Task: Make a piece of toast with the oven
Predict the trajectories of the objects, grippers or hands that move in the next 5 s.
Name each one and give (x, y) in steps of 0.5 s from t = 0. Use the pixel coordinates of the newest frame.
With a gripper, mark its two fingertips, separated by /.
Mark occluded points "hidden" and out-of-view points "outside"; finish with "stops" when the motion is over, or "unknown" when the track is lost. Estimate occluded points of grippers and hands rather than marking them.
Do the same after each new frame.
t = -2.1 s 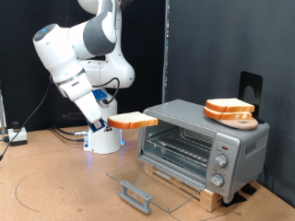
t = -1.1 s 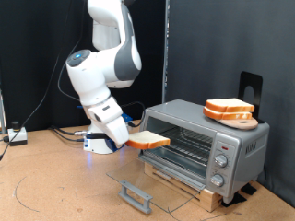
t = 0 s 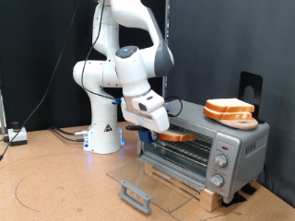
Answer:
slice of bread: (176, 135) (176, 139) (172, 141) (172, 140) (174, 140) (177, 139) (178, 139) (177, 139) (176, 140) (176, 141) (175, 143)
black fork with blue grip block: (150, 134) (148, 135) (140, 134) (138, 134) (145, 133) (153, 132) (155, 131) (149, 132) (142, 133) (138, 135) (133, 138)
gripper: (152, 138)/(145, 135) (151, 140)/(143, 138) (140, 140)/(131, 138) (138, 139)/(129, 137) (147, 139)/(139, 137) (155, 139)/(146, 137) (163, 137)/(154, 136) (160, 138)/(152, 136) (141, 140)/(133, 137) (131, 142)/(124, 139) (129, 145)/(122, 141)

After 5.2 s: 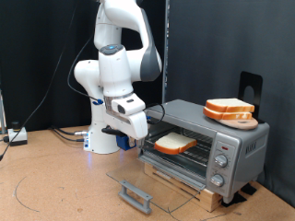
slice of bread: (175, 143) (176, 143) (179, 142) (182, 141) stops
black fork with blue grip block: (131, 139) (133, 139) (136, 139) (139, 138) (126, 137) (129, 128) (135, 107) (141, 98) (157, 95) (172, 93) (181, 96)
gripper: (130, 145)/(123, 141) (131, 145)/(124, 140) (135, 144)/(129, 140) (139, 144)/(132, 139) (130, 142)/(124, 138) (128, 135)/(122, 132) (136, 109)/(131, 109) (143, 101)/(136, 100) (161, 96)/(153, 95) (177, 94)/(168, 93) (186, 95)/(177, 94)

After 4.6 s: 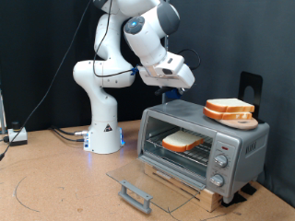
black fork with blue grip block: (175, 93) (183, 96) (183, 99) stops
gripper: (179, 93)/(170, 92) (186, 97)/(178, 96) (188, 100)/(179, 99) (193, 86)/(177, 86) (189, 80)/(172, 81) (177, 82)/(161, 82) (164, 86)/(149, 86) (144, 90)/(131, 89) (127, 96)/(116, 95) (126, 102)/(122, 94) (123, 106)/(125, 92)

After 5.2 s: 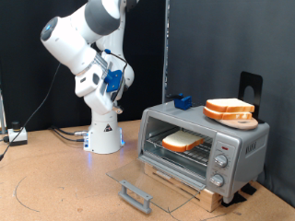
glass oven door with gray handle: (154, 184) (154, 184) (154, 184) (154, 184) (154, 184) (154, 184) (154, 184) (154, 184) (154, 184) (154, 181) (156, 173)
gripper: (121, 110)/(126, 91) (113, 117)/(122, 94) (95, 130)/(109, 107) (75, 143)/(90, 119) (79, 145)/(93, 120) (82, 172)/(96, 148) (84, 180)/(97, 156) (92, 191)/(105, 169) (105, 186)/(116, 164) (115, 176)/(124, 154) (114, 158)/(121, 135)

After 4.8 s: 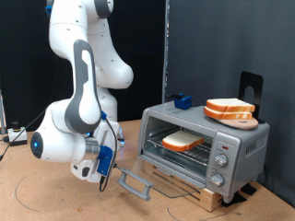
glass oven door with gray handle: (155, 177) (157, 167) (160, 160) (164, 155) (169, 150) (175, 147) stops
gripper: (115, 166)/(123, 143) (118, 150)/(123, 126) (132, 146)/(139, 123) (135, 139)/(141, 116) (137, 126)/(142, 103) (140, 126)/(146, 104) (132, 134)/(140, 113) (112, 143)/(123, 121) (129, 138)/(136, 114) (141, 143)/(148, 119) (162, 141)/(164, 114)

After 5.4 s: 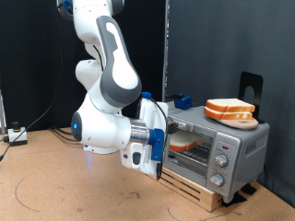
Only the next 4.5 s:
gripper: (173, 156)/(176, 128) (184, 161)/(188, 133) (194, 170)/(198, 141) (195, 179)/(199, 151) (201, 189)/(204, 161) (199, 188)/(200, 161) (205, 192)/(205, 165) (212, 195)/(212, 168) (215, 198)/(215, 171) (218, 194)/(218, 168)

